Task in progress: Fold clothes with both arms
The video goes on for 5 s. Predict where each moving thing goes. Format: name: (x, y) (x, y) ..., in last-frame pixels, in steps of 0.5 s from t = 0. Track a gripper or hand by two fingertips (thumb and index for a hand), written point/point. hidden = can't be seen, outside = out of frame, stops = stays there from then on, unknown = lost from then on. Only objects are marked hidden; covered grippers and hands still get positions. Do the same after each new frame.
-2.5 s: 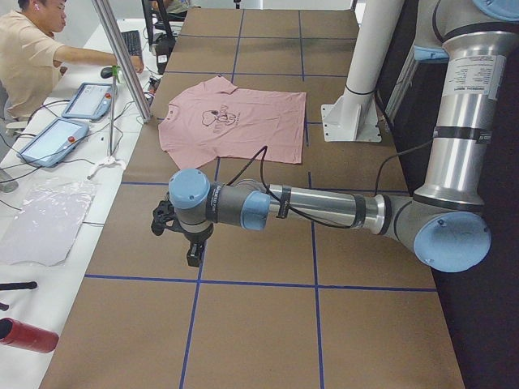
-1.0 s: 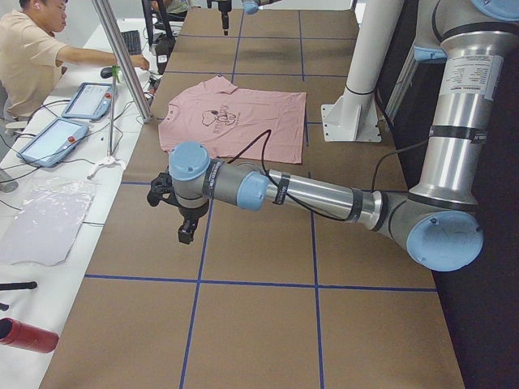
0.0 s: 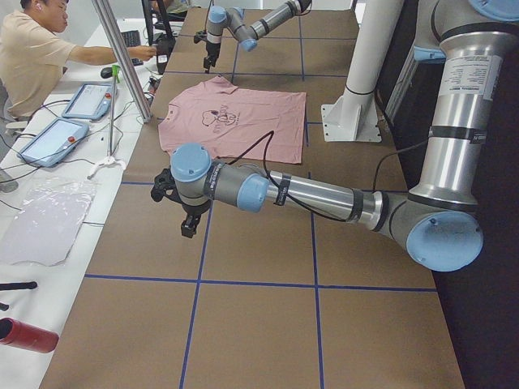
hand on the left: (150, 50)/(157, 51) (129, 44)/(134, 43) (107, 37)/(112, 35) (65, 40)/(71, 35) (27, 62)/(35, 58) (18, 96)/(26, 99) (14, 112)/(22, 118) (15, 110)/(23, 115) (17, 108)/(24, 114) (18, 106)/(25, 112) (37, 94)/(44, 98)
hand on the right: outside outside outside outside (54, 71)/(61, 74) (44, 72)/(51, 76) (44, 71)/(51, 75) (52, 68)/(60, 72) (56, 68)/(63, 71) (58, 67)/(65, 71) (62, 64)/(69, 65)
robot's left gripper: (193, 231)/(205, 205) (193, 231)/(205, 206) (193, 230)/(205, 205) (193, 229)/(205, 204) (193, 230)/(205, 204) (194, 228)/(206, 203) (194, 226)/(207, 201) (194, 218)/(207, 193) (203, 188)/(212, 165) (200, 171)/(205, 152) (199, 171)/(202, 154)
robot's right gripper: (208, 73)/(214, 67) (212, 78)/(218, 73) (216, 78)/(221, 72) (218, 77)/(220, 76) (219, 78)/(220, 78) (213, 80)/(213, 80) (209, 92)/(209, 92) (205, 101)/(208, 97) (201, 96)/(209, 87) (203, 73)/(210, 67) (219, 54)/(221, 50)

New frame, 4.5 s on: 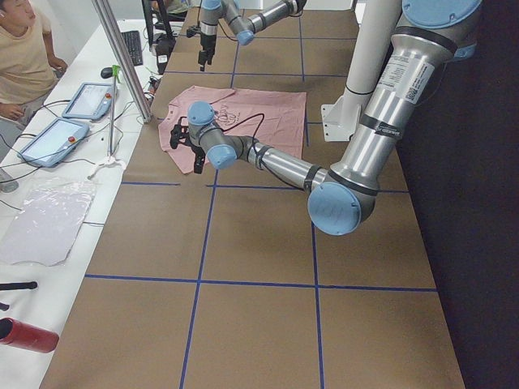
hand on the left: (18, 106)/(25, 112) (37, 93)/(45, 97) (43, 79)/(51, 81) (41, 65)/(48, 63) (28, 57)/(34, 54) (28, 58)/(34, 56) (36, 65)/(43, 65) (36, 66)/(44, 65) (36, 65)/(43, 65) (33, 63)/(40, 63) (25, 57)/(32, 57)
hand on the right: (58, 67)/(65, 70) (62, 64)/(70, 65) (57, 60)/(64, 61) (48, 57)/(53, 60) (36, 53)/(41, 57) (34, 55)/(40, 59) (44, 58)/(50, 62) (43, 58)/(49, 62) (41, 58)/(47, 62) (39, 57)/(44, 61) (35, 56)/(40, 60)
robot's left gripper: (200, 171)/(205, 152) (199, 171)/(202, 154) (186, 176)/(189, 161) (175, 176)/(178, 162) (174, 176)/(178, 163) (176, 176)/(180, 164) (180, 175)/(184, 164) (183, 174)/(186, 165) (185, 174)/(187, 166) (186, 168)/(186, 168) (185, 159)/(185, 159)
robot's right gripper: (204, 72)/(210, 66) (219, 54)/(222, 50) (218, 44)/(220, 40) stops

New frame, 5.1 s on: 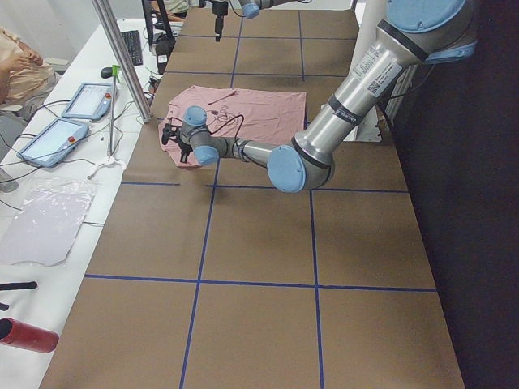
robot's left gripper: (185, 156)/(185, 156) (194, 136)/(194, 136) (202, 127)/(202, 127) (199, 124)/(199, 124) (203, 127)/(202, 120) (213, 134)/(214, 122) (222, 149)/(224, 135) (226, 155)/(228, 142) (230, 156)/(232, 141) (239, 161)/(240, 145) (240, 158)/(241, 142)
robot's right gripper: (219, 43)/(220, 39) (218, 43)/(220, 40) (218, 45)/(220, 41) (219, 45)/(220, 42) (219, 49)/(222, 46) (238, 73)/(243, 69) (266, 88)/(272, 84) (278, 92)/(285, 87) (291, 90)/(300, 85) (300, 96)/(308, 91) (300, 95)/(308, 90)

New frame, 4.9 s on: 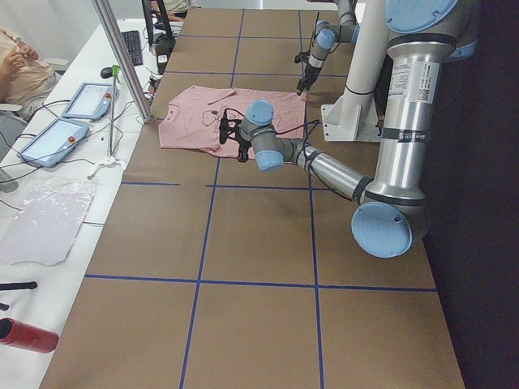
hand on the left: (18, 53)/(24, 52) (22, 62)/(28, 61) (23, 65)/(30, 64) (24, 66)/(30, 64) (24, 66)/(31, 64) (24, 65)/(30, 63) (24, 65)/(30, 62) (24, 65)/(29, 62) stops
robot's left gripper: (240, 158)/(241, 142) (240, 158)/(241, 141) (240, 158)/(241, 142) (242, 157)/(242, 141) (265, 154)/(261, 140) (294, 161)/(288, 149) (303, 166)/(297, 155) (304, 167)/(298, 156) (303, 167)/(299, 158) (302, 166)/(300, 160) (301, 160)/(301, 160)

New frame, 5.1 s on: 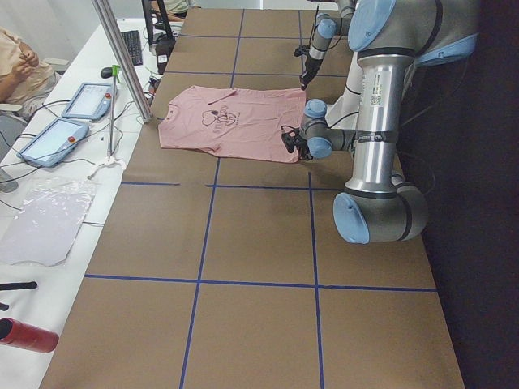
pink printed T-shirt: (234, 122) (241, 121) (248, 120) (244, 120) (233, 122) (227, 122) (222, 123) stops
robot's left gripper: (301, 159)/(301, 159) (305, 146)/(305, 146) (325, 129)/(325, 129) (304, 122)/(304, 122) (251, 123)/(251, 123) (209, 137)/(209, 136) (193, 145)/(193, 145) (190, 148)/(190, 148) (190, 149)/(190, 149) (189, 153)/(188, 150) (189, 150)/(188, 142)
robot's right gripper: (304, 90)/(304, 90) (307, 85)/(307, 85) (316, 73)/(316, 73) (297, 66)/(297, 65) (260, 74)/(260, 74) (230, 77)/(230, 77) (218, 83)/(219, 83) (211, 84)/(211, 84) (208, 85)/(208, 85) (206, 86)/(209, 85) (217, 82)/(225, 76)

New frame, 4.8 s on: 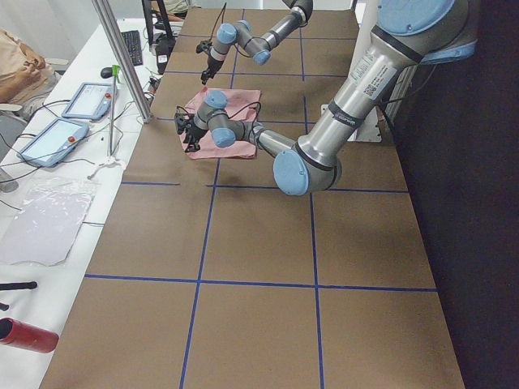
pink printed T-shirt: (221, 124) (221, 124) (221, 124) (221, 124) (221, 124) (221, 124) (221, 124) (224, 123) (228, 121) (237, 119) (259, 113)
hand on the left: (31, 67)/(37, 66) (30, 68)/(37, 66) (30, 69)/(37, 67) (31, 70)/(37, 69) (35, 73)/(42, 72) (42, 77)/(49, 76) (48, 81)/(56, 80) (56, 76)/(64, 75) (65, 68)/(72, 67) (72, 61)/(79, 61) (73, 60)/(81, 62)
hand on the right: outside outside outside outside outside outside (59, 72)/(65, 75) (65, 67)/(70, 71) (74, 60)/(78, 66) (80, 55)/(84, 62) (80, 56)/(84, 62)
robot's left gripper: (188, 152)/(186, 144) (192, 149)/(190, 140) (193, 147)/(191, 139) (193, 148)/(191, 139) (193, 148)/(192, 139) (193, 148)/(191, 139) (193, 148)/(191, 139) (193, 148)/(191, 139) (193, 148)/(192, 139) (193, 145)/(192, 136) (202, 134)/(201, 124)
robot's right gripper: (205, 85)/(212, 79) (236, 83)/(245, 78) (254, 88)/(262, 84) (257, 92)/(263, 88) (258, 93)/(261, 91) (258, 93)/(261, 91) (257, 93)/(262, 90) (258, 94)/(262, 91) (260, 92)/(261, 92) (284, 79)/(284, 79) (326, 74)/(326, 74)

